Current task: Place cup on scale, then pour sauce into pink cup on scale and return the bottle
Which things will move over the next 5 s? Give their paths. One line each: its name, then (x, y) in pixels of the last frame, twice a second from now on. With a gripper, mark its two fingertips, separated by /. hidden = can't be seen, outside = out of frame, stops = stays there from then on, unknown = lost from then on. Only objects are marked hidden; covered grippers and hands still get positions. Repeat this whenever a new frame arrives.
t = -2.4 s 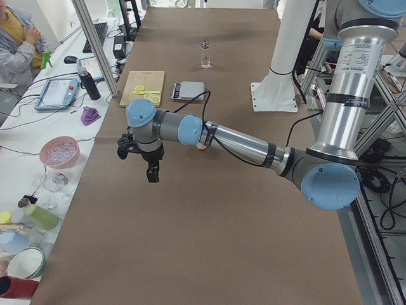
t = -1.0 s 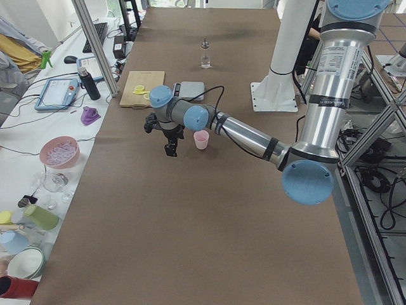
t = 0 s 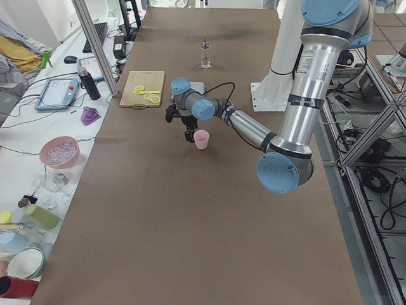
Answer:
pink plastic cup: (201, 140) (201, 140) (201, 138) (198, 118) (195, 97) (193, 86) (192, 81) stops
robot's left gripper: (192, 142)/(196, 129) (194, 147)/(197, 135) (198, 146)/(200, 138) (199, 136)/(199, 136) (193, 102)/(193, 101) (192, 87)/(192, 87) (191, 85)/(191, 84) (192, 85)/(192, 84) (191, 86)/(191, 83) (186, 89)/(187, 78) (176, 107)/(179, 94)
robot's right gripper: (207, 5)/(203, 1) (207, 6)/(203, 2) (207, 6)/(203, 3) (207, 6)/(203, 3) (207, 7)/(203, 3) (207, 7)/(203, 4) (207, 8)/(203, 4) (208, 8)/(203, 5) (208, 9)/(203, 5) (207, 9)/(203, 6) (206, 12)/(201, 9)

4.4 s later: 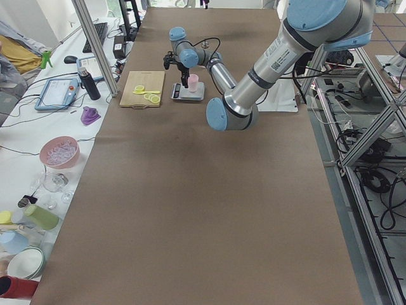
robot's left gripper: (186, 88)/(188, 78) (178, 103)/(181, 91) (170, 123)/(175, 111) (168, 127)/(173, 114) (166, 129)/(171, 116) (166, 129)/(171, 116) stops
robot's right gripper: (207, 9)/(203, 5) (206, 11)/(201, 9) (207, 18)/(200, 16) (215, 23)/(206, 21) (215, 28)/(206, 26) (216, 41)/(207, 38) (215, 46)/(205, 44) (214, 47)/(204, 45) stops

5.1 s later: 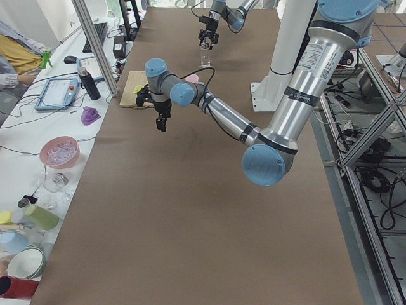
clear glass sauce bottle: (206, 55) (206, 55) (205, 55) (205, 55) (204, 55) (204, 54) (204, 54) (202, 53) (197, 53) (192, 53) (195, 56)
robot's right gripper: (210, 49)/(201, 46) (210, 53)/(201, 50) (210, 55)/(201, 52) (208, 55)/(199, 53) (209, 57)/(200, 54) (210, 58)/(201, 55) (207, 58)/(199, 56) (203, 57)/(196, 55) (198, 56)/(192, 53) (192, 58)/(187, 54) (192, 65)/(188, 58)

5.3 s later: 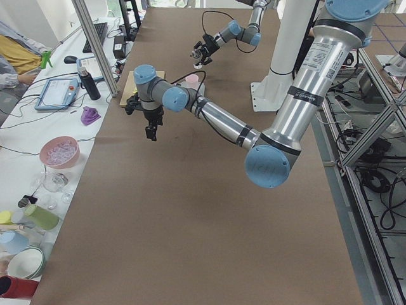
robot's left gripper: (155, 140)/(161, 125) (147, 157)/(157, 142) (146, 177)/(158, 161) (149, 191)/(161, 174) (151, 197)/(163, 179) stops

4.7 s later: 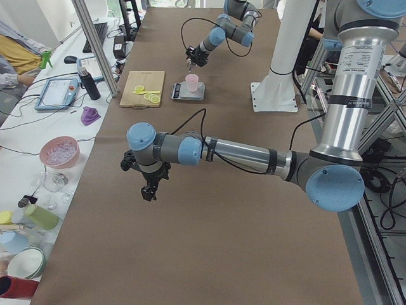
clear glass sauce bottle: (192, 59) (194, 51) (195, 43) (196, 37) (195, 37) (194, 37) stops
robot's right gripper: (195, 64)/(188, 58) (198, 59)/(191, 53) (198, 50)/(191, 44) (198, 44)/(191, 39) (195, 43)/(189, 38) (195, 43)/(189, 39) (195, 43)/(189, 39) (194, 45)/(188, 42) (194, 44)/(189, 41) (196, 42)/(190, 39) (204, 34)/(195, 31)

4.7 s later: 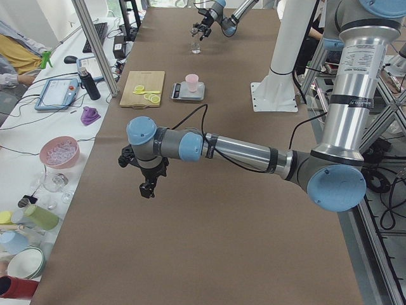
robot's left gripper: (152, 196)/(163, 177) (153, 195)/(164, 176) (154, 196)/(164, 177) (151, 202)/(161, 182) (145, 221)/(154, 198) (148, 229)/(156, 205) (151, 230)/(158, 206) (158, 236)/(163, 211) stops
robot's right gripper: (200, 40)/(193, 36) (206, 30)/(197, 27) (208, 22)/(201, 19) (198, 15)/(196, 12) (195, 15)/(196, 11) (194, 13)/(195, 8) (200, 1)/outside (205, 1)/outside stops

